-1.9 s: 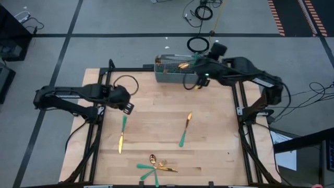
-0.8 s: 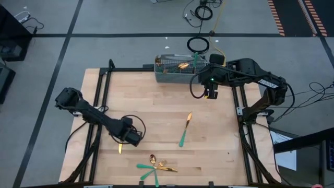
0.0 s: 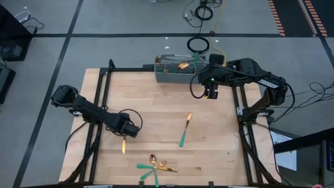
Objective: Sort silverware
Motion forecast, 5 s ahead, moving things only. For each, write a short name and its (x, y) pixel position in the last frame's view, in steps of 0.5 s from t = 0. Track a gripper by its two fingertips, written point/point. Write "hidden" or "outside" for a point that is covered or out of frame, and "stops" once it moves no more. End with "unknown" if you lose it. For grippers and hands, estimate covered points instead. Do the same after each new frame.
gold knife with green handle: (124, 135) (123, 134) (135, 129) (144, 124) (144, 124) (147, 123) (164, 117) (167, 117) stops
robot's left gripper: (122, 130)/(128, 131) (125, 129)/(125, 129) (134, 125)/(134, 125) (149, 113)/(149, 113) (147, 108)/(147, 108) (151, 112)/(151, 112) (168, 107)/(168, 107) (174, 105)/(174, 105) (164, 102)/(164, 102) (165, 100)/(165, 100) (173, 102)/(173, 102)
robot's right gripper: (203, 79)/(204, 72) (203, 79)/(204, 72) (202, 79)/(204, 72) (202, 79)/(203, 72) (198, 82)/(199, 75) (200, 83)/(201, 76) (200, 83)/(202, 76) (187, 93)/(188, 89) (181, 98)/(182, 97) stops

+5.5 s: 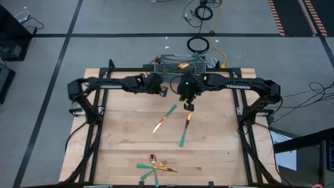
robot's left gripper: (161, 89)/(161, 89) (142, 101)/(142, 101) (142, 109)/(142, 109) (143, 112)/(143, 112) (143, 111)/(143, 111) (142, 112)/(143, 113) (141, 130)/(145, 131) (145, 134)/(148, 133) (148, 131)/(150, 129) stops
robot's right gripper: (179, 100)/(179, 100) (173, 109)/(173, 109) (173, 103)/(173, 103) (176, 104)/(176, 104) (174, 104)/(174, 104) (174, 106)/(174, 106) (175, 106)/(175, 106) (173, 106)/(173, 106) stops

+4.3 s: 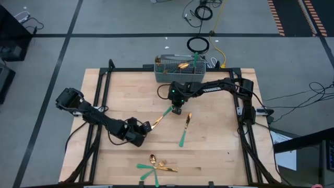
robot's left gripper: (146, 132)/(149, 130) (148, 132)/(150, 130) (147, 133)/(150, 131) (149, 134)/(151, 132) (147, 135)/(149, 134) (150, 137)/(153, 135) (151, 137)/(154, 136) (153, 137)/(156, 136) stops

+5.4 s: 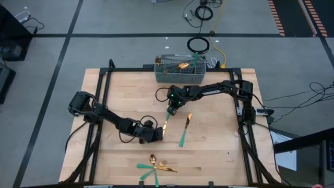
gold knife with green handle: (166, 122) (166, 120) (165, 118) (162, 116) (158, 115) (157, 117) (157, 116) (157, 114) stops
robot's left gripper: (159, 140)/(161, 139) (161, 136)/(161, 135) (160, 137)/(161, 136) (148, 123)/(151, 122) (139, 122)/(141, 121) (137, 125)/(139, 124) (140, 126)/(144, 124) (143, 126)/(147, 124) stops

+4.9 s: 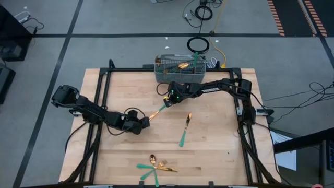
robot's left gripper: (142, 125)/(147, 123) (142, 124)/(147, 123) (148, 127)/(153, 127) (156, 133)/(158, 133) (157, 126)/(157, 126) (151, 121)/(152, 121) (135, 112)/(136, 113) (135, 123)/(135, 124) (141, 118)/(143, 123) (133, 115)/(135, 121) (140, 119)/(140, 125)

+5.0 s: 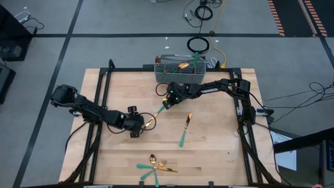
gold knife with green handle: (156, 115) (156, 116) (156, 116) (157, 115) (158, 114) (158, 113) (159, 114) (161, 116) (163, 116) (163, 118) hidden
robot's left gripper: (140, 119)/(140, 125) (141, 124)/(141, 131) (145, 123)/(144, 130) (145, 124)/(145, 129) (145, 126)/(145, 126) (147, 126)/(147, 126) (146, 128)/(146, 128) (148, 129)/(148, 129) (149, 129)/(149, 129) (151, 126)/(150, 127) (152, 112)/(153, 114)
robot's right gripper: (169, 103)/(169, 103) (169, 103)/(169, 103) (169, 102)/(169, 102) (169, 102)/(169, 102) (168, 102)/(168, 102) (165, 102)/(165, 101) (168, 106)/(167, 100) (170, 111)/(167, 106) (173, 115)/(171, 111) (173, 114)/(173, 114) (169, 113)/(169, 113)

